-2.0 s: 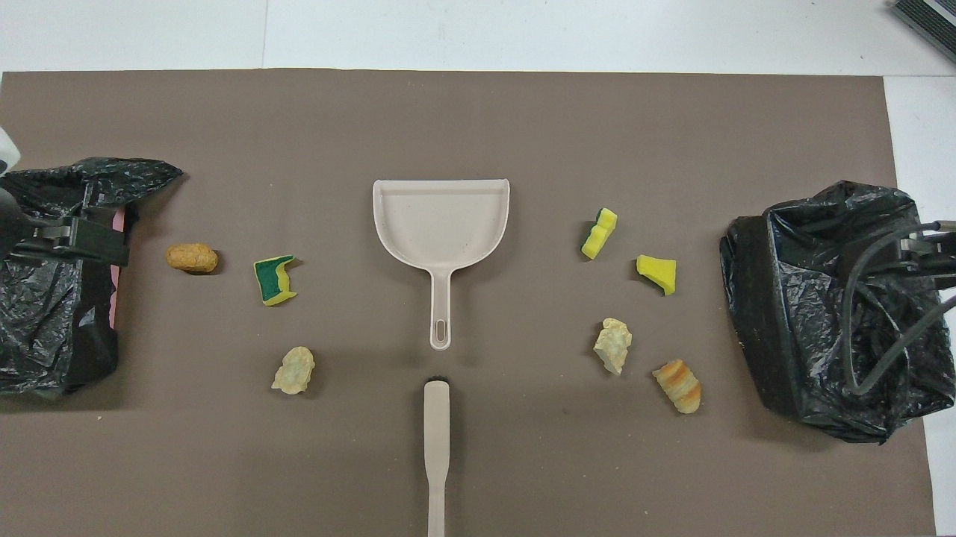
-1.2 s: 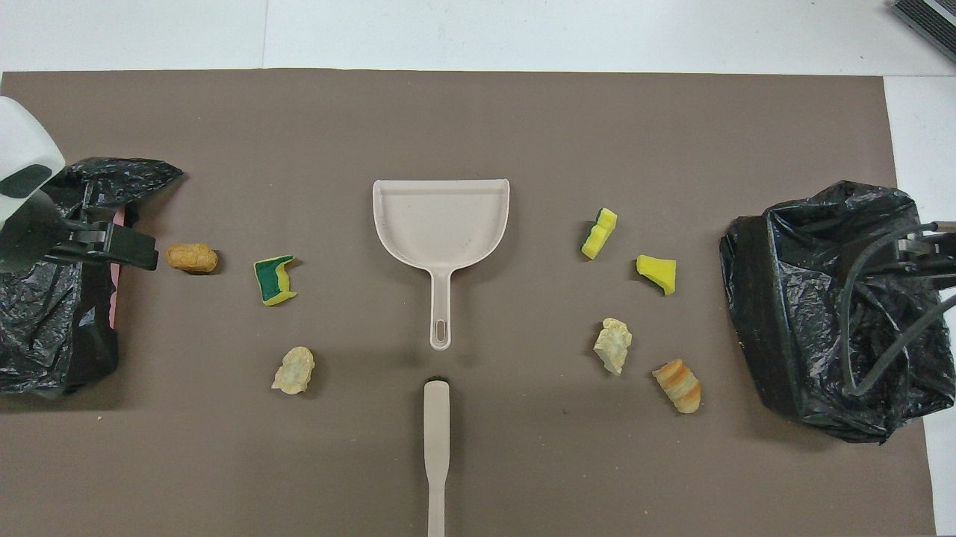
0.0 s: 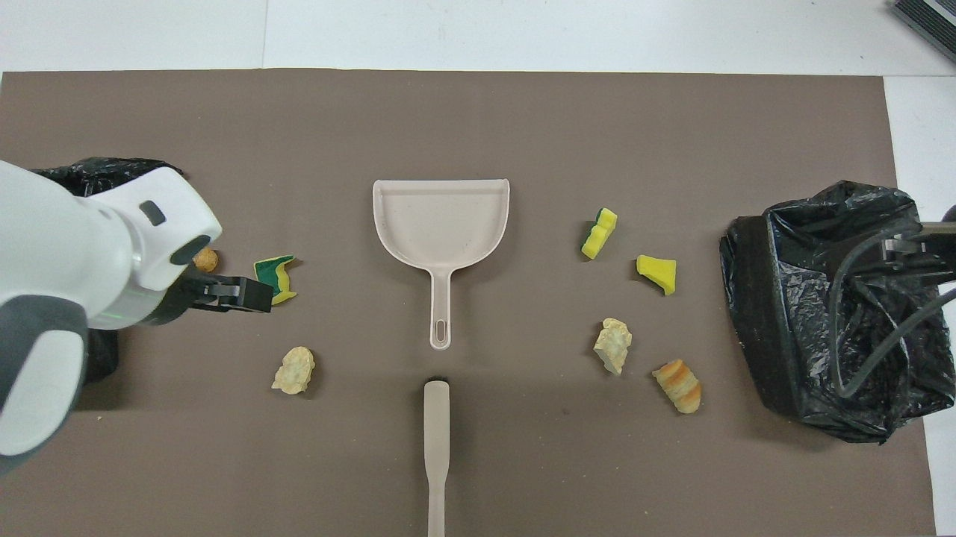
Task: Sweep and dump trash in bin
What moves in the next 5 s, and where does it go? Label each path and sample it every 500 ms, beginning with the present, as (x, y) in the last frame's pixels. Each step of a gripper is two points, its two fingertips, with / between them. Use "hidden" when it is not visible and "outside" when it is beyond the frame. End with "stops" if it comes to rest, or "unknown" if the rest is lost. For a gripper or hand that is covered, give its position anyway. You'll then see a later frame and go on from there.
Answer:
beige dustpan: (441, 239) (441, 239) (441, 239) (441, 239) (441, 239) (440, 238) (438, 237) (450, 220) (483, 207) (483, 238) (477, 277)
beige hand brush: (436, 459) (436, 459) (436, 459) (436, 459) (436, 459) (436, 459) (436, 459) (438, 462) (406, 439) (321, 373) (229, 328)
robot's left gripper: (259, 301)/(182, 296) (350, 362)/(274, 359) (399, 444)/(330, 431) (433, 478)/(373, 465) (455, 502)/(398, 492) (453, 508)/(405, 499) (450, 509)/(408, 501) (438, 510)/(423, 507) (418, 481)/(402, 480) (350, 406)/(333, 409) (250, 359)/(231, 363)
robot's right gripper: (921, 275)/(832, 271) (846, 240)/(764, 240) (688, 233)/(618, 231) (550, 252)/(488, 249) (481, 285)/(431, 284) (463, 310)/(424, 313) (452, 311)/(433, 312) (466, 291)/(448, 293) (539, 266)/(522, 275) (562, 276)/(552, 292) (569, 280)/(566, 300)

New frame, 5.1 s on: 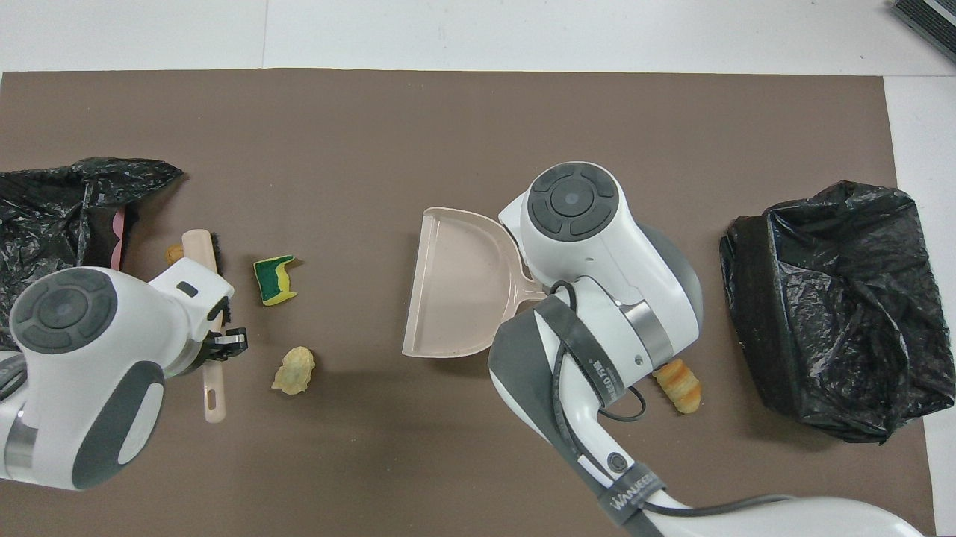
beige dustpan: (475, 288) (464, 316) stops
beige hand brush: (205, 319) (118, 312) (172, 298) (272, 313) (309, 329) (329, 344) (322, 370) (283, 407) (300, 407) (341, 393) (388, 382)
brown nugget: (191, 258) (194, 258) (223, 257) (317, 281) (369, 289) (409, 292) (436, 293) (435, 291) (435, 291) (439, 290) (447, 288)
green and yellow sponge piece: (275, 279) (275, 279) (275, 279) (328, 319) (372, 335) (414, 344) (442, 351) stops
pale bread chunk: (294, 370) (294, 370) (294, 370) (294, 370) hidden hidden hidden hidden (336, 343) (364, 335) (414, 320)
robot's left gripper: (223, 352)/(205, 355) (123, 345)/(104, 347) (179, 329)/(162, 327) (275, 341)/(259, 338) (371, 376)/(355, 375) (401, 369)/(385, 371) (340, 389)/(325, 397) (309, 422)/(295, 434) (319, 437)/(303, 445) (362, 406)/(346, 411) (421, 408)/(405, 410)
robot's right gripper: (568, 284)/(566, 304) (545, 299)/(546, 318) stops

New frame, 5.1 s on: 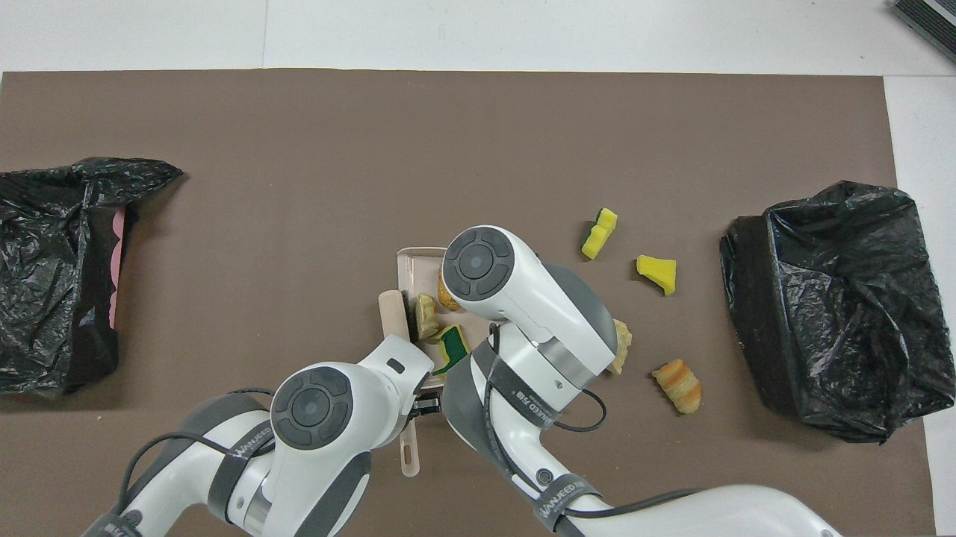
beige dustpan: (460, 318) (464, 312) (487, 268) (551, 259) (662, 281) (809, 324) (909, 344) (932, 338) (927, 335) (920, 334) (944, 335)
beige hand brush: (400, 379) (353, 368) (350, 369) (405, 415) (427, 440) stops
brown nugget: (450, 288) (455, 281) (481, 237) (546, 224) (654, 244) (798, 282) (899, 301) (926, 297) (885, 302) (832, 308) (802, 306)
green and yellow sponge piece: (450, 349) (457, 345) (474, 306) (538, 300) (650, 326) (803, 373) (907, 392) (933, 383) (920, 380) (903, 379) (919, 382)
pale bread chunk: (427, 316) (430, 312) (452, 267) (512, 257) (622, 283) (774, 327) (874, 349) (897, 342) (856, 341) (807, 344) (810, 348)
robot's left gripper: (415, 406)/(399, 409) (366, 392)/(351, 396) (367, 395)/(351, 399) (422, 440)/(405, 444) (445, 477)/(428, 480) (451, 454)/(400, 467) (405, 380)/(348, 401) (319, 292)/(261, 308) (229, 258)/(163, 265) (158, 258)/(81, 261) (141, 271)/(62, 270)
robot's right gripper: (540, 299)/(541, 318) (545, 295)/(545, 314) (575, 262)/(574, 281) (642, 250)/(642, 270) (764, 270)/(765, 292) (932, 307)/(938, 330) outside outside outside outside outside

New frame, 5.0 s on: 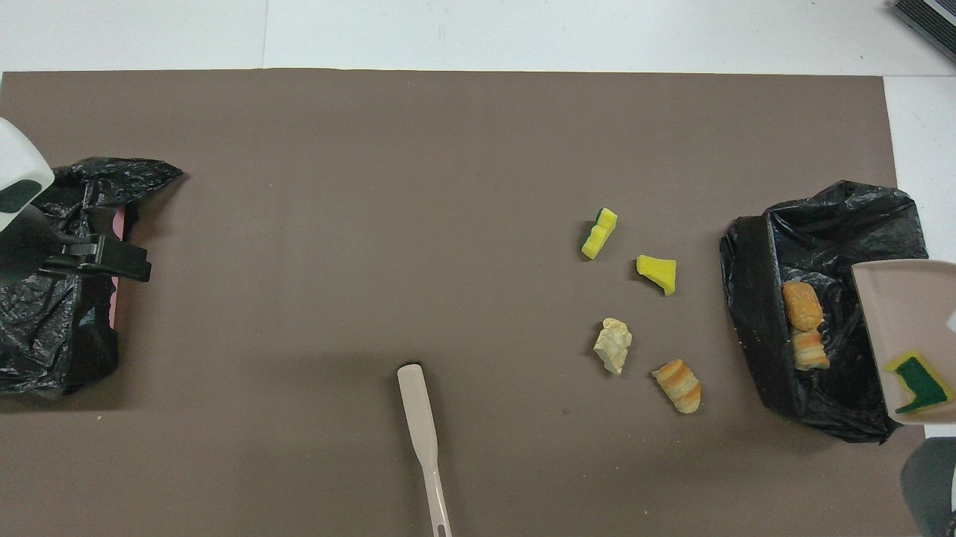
beige dustpan: (944, 336) (950, 323) (951, 310) (925, 291) (841, 229) (723, 172) (602, 144) (500, 174) (443, 210) (420, 228) (420, 228)
green and yellow sponge piece: (919, 382) (896, 365) (864, 358) (857, 359) (857, 359) hidden (857, 359) stops
robot's right gripper: outside outside outside outside outside/(954, 296) (799, 241)/(777, 255) (630, 237)/(608, 242) (497, 253)/(477, 254) (439, 288)/(421, 288) (425, 299)/(407, 299) (443, 287)/(396, 286)

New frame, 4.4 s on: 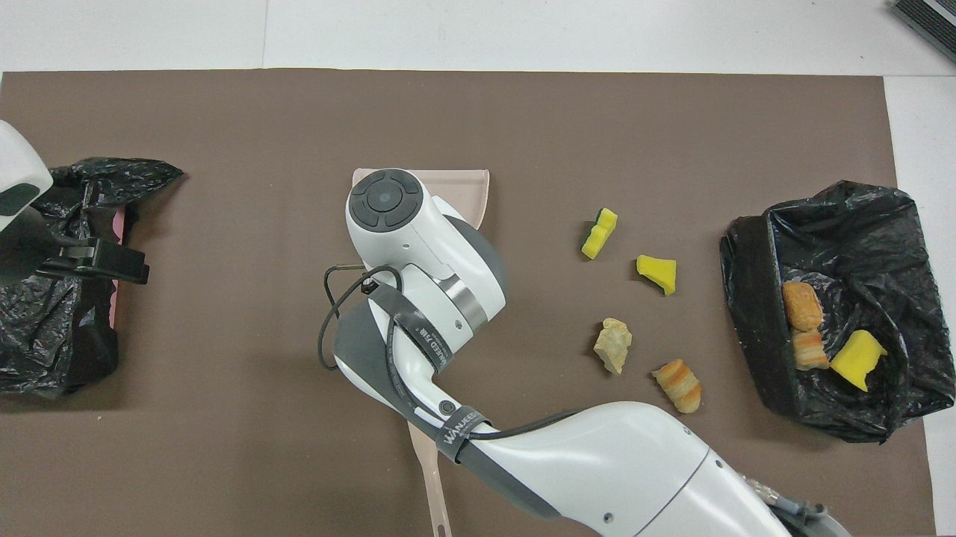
beige dustpan: (420, 228) (420, 228) (420, 228) (420, 228) (420, 228) (420, 228) (420, 228) (420, 228) (419, 228) (397, 208) (361, 194)
beige hand brush: (426, 446) (426, 446) (426, 446) (426, 446) (426, 446) (426, 446) (426, 446) (426, 446) (429, 445) (442, 442) (494, 435)
robot's left gripper: (139, 273)/(60, 270) (139, 273)/(60, 270) (139, 273)/(60, 270) (139, 273)/(60, 270) (167, 255)/(90, 247) (292, 239)/(226, 227) (396, 249)/(338, 240) (431, 282)/(376, 272) (431, 291)/(383, 286) (407, 276)/(389, 275) (319, 239)/(303, 230)
robot's right gripper: (425, 299)/(406, 299) (442, 290)/(395, 289) (457, 284)/(394, 281) (490, 366)/(420, 365) (483, 462)/(416, 467) (486, 487)/(423, 495) (472, 503)/(415, 515) (471, 509)/(425, 520) (456, 512)/(439, 516) (456, 512)/(439, 515) (481, 524)/(463, 523)

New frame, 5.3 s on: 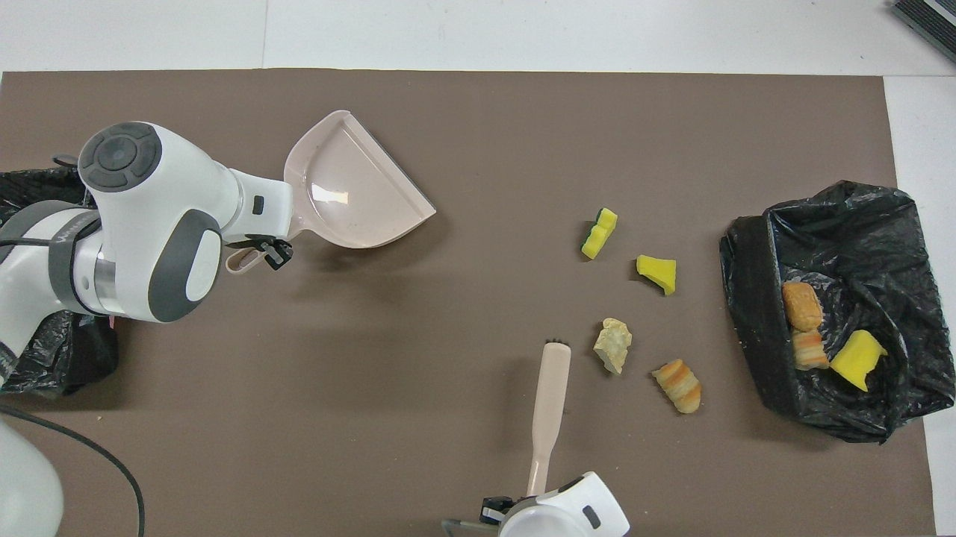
beige dustpan: (342, 198) (373, 247) (423, 296) (442, 319) (450, 323) (454, 322) (455, 321) (451, 317) (446, 312) stops
beige hand brush: (545, 428) (643, 398) (706, 407) (687, 417) (633, 399) (562, 395) (512, 406) (489, 388) (525, 340) (619, 282) (700, 279)
pale bread chunk: (612, 345) (612, 345) (612, 345) (612, 345) (580, 335) (513, 323) (471, 318) (459, 297) (453, 279) (445, 276) (446, 273)
orange striped croissant piece: (678, 385) (678, 385) (678, 385) (674, 382) (616, 362) (534, 355) (476, 361) (457, 355) (456, 347) (457, 342) (461, 339)
robot's left gripper: (284, 246)/(273, 232) (295, 266)/(292, 248) (348, 307)/(347, 288) (370, 328)/(370, 309) (374, 333)/(374, 314) (378, 331)/(378, 313) (379, 329)/(379, 311) (379, 329)/(378, 310) (376, 329)/(374, 310) (368, 334)/(363, 316) (373, 334)/(368, 316)
robot's right gripper: (539, 510)/(521, 505) (629, 466)/(612, 458) (690, 470)/(674, 460) (687, 488)/(669, 480) (640, 460)/(623, 455) (567, 457)/(550, 457) (531, 479)/(515, 483) (514, 458)/(497, 462) (527, 397)/(509, 400) (635, 329)/(618, 330) (720, 331)/(703, 333)

